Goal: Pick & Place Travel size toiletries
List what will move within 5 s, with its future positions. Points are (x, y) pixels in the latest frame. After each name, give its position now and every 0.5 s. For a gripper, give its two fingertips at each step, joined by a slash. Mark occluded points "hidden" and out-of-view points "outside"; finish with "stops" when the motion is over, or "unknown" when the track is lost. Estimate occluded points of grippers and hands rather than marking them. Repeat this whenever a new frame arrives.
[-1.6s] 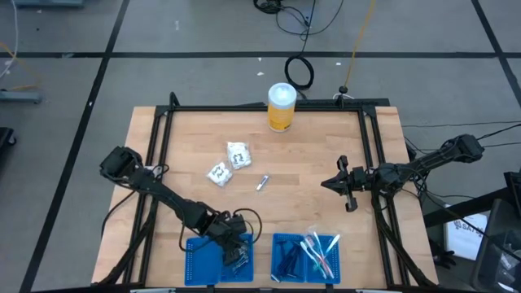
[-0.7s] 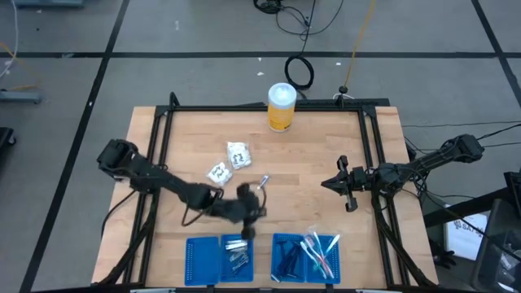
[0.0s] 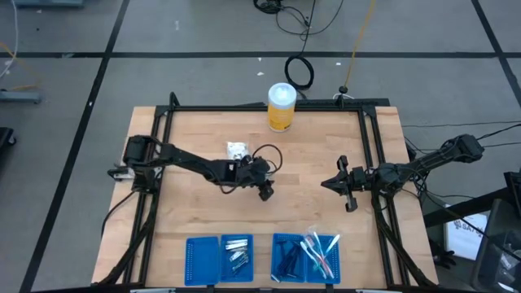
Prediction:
white printed packet: (239, 155) (239, 155) (239, 155) (239, 155) (239, 155) (239, 155) (239, 155) (239, 155) (239, 155) (239, 159) (238, 172)
robot's left gripper: (266, 171)/(273, 180) (260, 173)/(266, 181) (260, 177)/(261, 179) (272, 192)/(273, 194) (246, 239)/(246, 241) (244, 247)/(244, 253) (250, 231)/(250, 242) (238, 165)/(244, 173) (228, 150)/(237, 157) (231, 154)/(234, 157) (236, 159)/(236, 159)

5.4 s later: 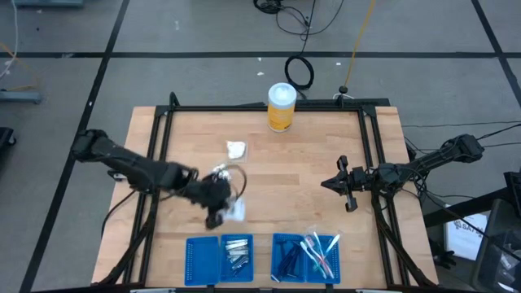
white printed packet: (234, 209) (219, 230) (204, 251) (204, 256) (204, 256) (200, 257) stops
white printed packet: (219, 174) (219, 174) (219, 174) (219, 174) (219, 174) (219, 174) (219, 174) (219, 174) (223, 183) (229, 197) (235, 211)
robot's left gripper: (230, 206)/(230, 206) (202, 247)/(202, 247) (198, 253)/(198, 253) (201, 252)/(201, 253) (207, 259)/(207, 261) (205, 260)/(205, 260) (214, 202)/(215, 203) (216, 170)/(225, 177) (217, 170)/(224, 175) (221, 173)/(221, 173) (237, 197)/(237, 197)

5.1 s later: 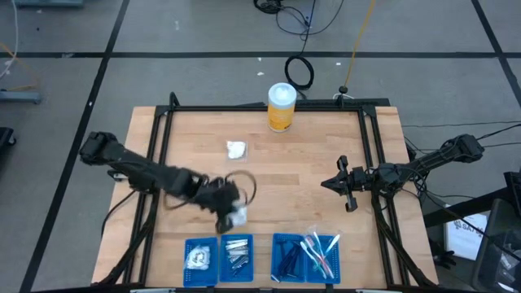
white printed packet: (236, 214) (214, 236) (201, 251) stops
clear bag of white cotton: (237, 151) (237, 151) (237, 151) (237, 151) (237, 151) (237, 151) (237, 151) (237, 151) (235, 158) (223, 196) (211, 234)
robot's left gripper: (237, 209)/(237, 209) (205, 254)/(205, 254) (201, 248)/(201, 248) (205, 246)/(205, 247) (204, 245)/(207, 254) (223, 184)/(228, 194) (228, 156)/(235, 159) (227, 153)/(234, 156) (234, 161)/(235, 161) (236, 191)/(236, 191) (210, 245)/(210, 245)

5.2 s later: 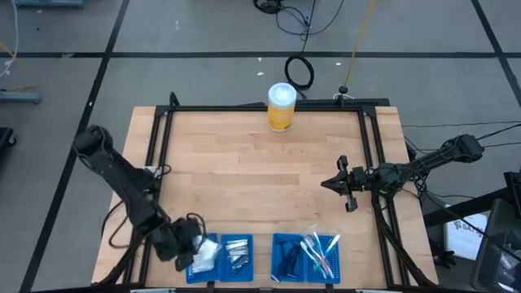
robot's left gripper: (198, 253)/(198, 253) (192, 256)/(193, 257) (198, 255)/(198, 256) (195, 250)/(196, 251) (192, 247)/(197, 256) (191, 249)/(194, 260) (198, 247)/(198, 258) (206, 205)/(202, 221) (211, 171)/(210, 184) (207, 157)/(207, 168) (206, 154)/(207, 165)

